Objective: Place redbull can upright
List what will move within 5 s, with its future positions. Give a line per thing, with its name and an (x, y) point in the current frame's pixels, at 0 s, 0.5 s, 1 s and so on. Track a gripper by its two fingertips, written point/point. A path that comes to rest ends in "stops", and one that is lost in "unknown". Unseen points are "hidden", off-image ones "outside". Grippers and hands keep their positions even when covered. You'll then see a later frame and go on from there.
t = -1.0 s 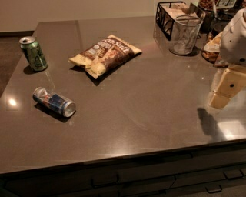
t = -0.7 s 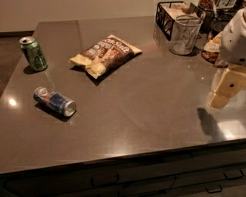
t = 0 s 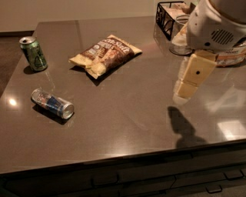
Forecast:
blue and silver Red Bull can: (52, 104) (53, 103) (55, 102) (54, 102) (53, 103) (53, 103) (53, 103) (53, 103) (55, 102) (55, 103) (57, 97)
robot gripper: (179, 102)/(174, 42) (135, 97)/(139, 38) (97, 97)/(108, 40) (67, 104)/(91, 51) (38, 112)/(73, 62) (32, 115)/(68, 68) (26, 118)/(63, 73) (24, 120)/(60, 79) (30, 121)/(61, 86) (40, 115)/(55, 93) (44, 104)/(53, 88)

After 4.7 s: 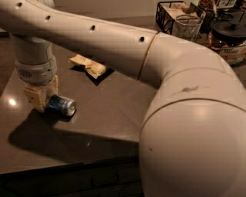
blue and silver Red Bull can: (55, 103) (58, 94) (61, 85) (64, 76) (65, 71) (66, 71) (68, 72) (70, 73) (74, 75) (77, 78) (79, 80)
robot gripper: (43, 112)/(53, 95) (45, 100)/(54, 84) (47, 88)/(54, 73) (49, 77)/(56, 63) (52, 71)/(59, 57) (54, 70)/(63, 56) (56, 71)/(66, 58) (59, 73)/(70, 60) (64, 75)/(76, 63) (68, 78)/(80, 66) (66, 85)/(83, 65)

